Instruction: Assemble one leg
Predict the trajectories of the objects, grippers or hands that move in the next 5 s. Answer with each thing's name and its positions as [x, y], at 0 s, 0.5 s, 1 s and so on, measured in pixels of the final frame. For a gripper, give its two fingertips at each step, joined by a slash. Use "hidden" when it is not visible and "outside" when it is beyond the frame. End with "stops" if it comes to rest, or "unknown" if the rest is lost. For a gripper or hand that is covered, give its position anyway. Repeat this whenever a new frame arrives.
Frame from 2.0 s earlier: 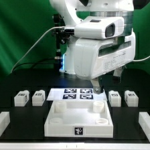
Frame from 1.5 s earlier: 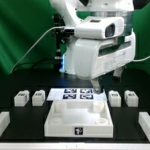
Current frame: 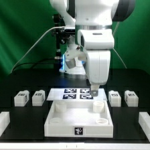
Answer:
white square tabletop: [79, 119] [79, 119] [79, 119] [80, 119] [81, 119] [84, 121] [98, 128] [113, 131] [114, 131] [115, 131] [116, 131]
gripper: [93, 95]/[89, 86] [87, 106]/[84, 96] [83, 111]/[82, 101] [83, 106]/[82, 105] [83, 106]/[82, 105] [83, 108]/[83, 107] [99, 117]/[98, 116] [112, 117]/[112, 116] [113, 120]/[111, 114] [113, 123]/[109, 111] [113, 123]/[109, 111]

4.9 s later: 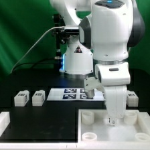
white table leg with tags: [131, 98] [131, 98] [131, 98] [131, 98] [131, 98] [131, 98] [131, 98] [131, 98] [132, 99] [132, 99] [132, 92]
gripper: [113, 123]/[109, 111] [115, 112]/[115, 102] [119, 106]/[130, 98] [134, 96]/outside [127, 95]/[147, 93] [124, 93]/[144, 91] [125, 96]/[144, 95] [125, 100]/[144, 99] [129, 99]/[140, 99] [131, 99]/[139, 99] [129, 93]/[138, 92]

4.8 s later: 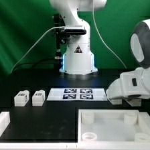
white table leg with tags: [132, 99] [131, 82] [129, 81] [127, 75] [125, 80] [139, 98] [143, 110] [145, 117] [144, 119] [143, 122] [143, 122]
gripper: [130, 99]/[139, 99] [128, 81]/[138, 80] [129, 81]/[138, 80] [121, 69]/[132, 68] [117, 71]/[129, 70] [132, 91]/[145, 89] [136, 102]/[149, 101] [140, 110]/outside [138, 116]/outside [134, 118]/outside [130, 119]/outside

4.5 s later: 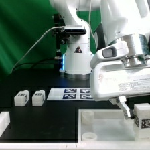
gripper: [134, 118]/outside [130, 119]/outside [130, 119]/outside [128, 107]/outside [131, 107]/outside [130, 118]/outside [133, 119]/outside [136, 118]/[149, 115] [137, 118]/outside [140, 117]/outside [142, 117]/outside

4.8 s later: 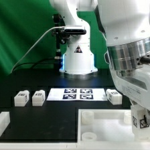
gripper: [142, 117]/[149, 122] [137, 116]/outside [133, 113]/outside [130, 117]/outside [138, 115]/outside [140, 115]/outside [141, 115]/outside [135, 114]/outside [129, 119]/outside [136, 118]/outside [136, 116]/[149, 119]

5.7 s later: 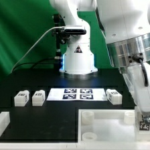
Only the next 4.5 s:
gripper: [145, 115]/[148, 121] [137, 111]/outside [131, 117]/outside [139, 120]/outside [139, 119]/outside [145, 119]/[146, 124] [146, 117]/[145, 127] [144, 112]/outside [140, 114]/outside [140, 114]/outside

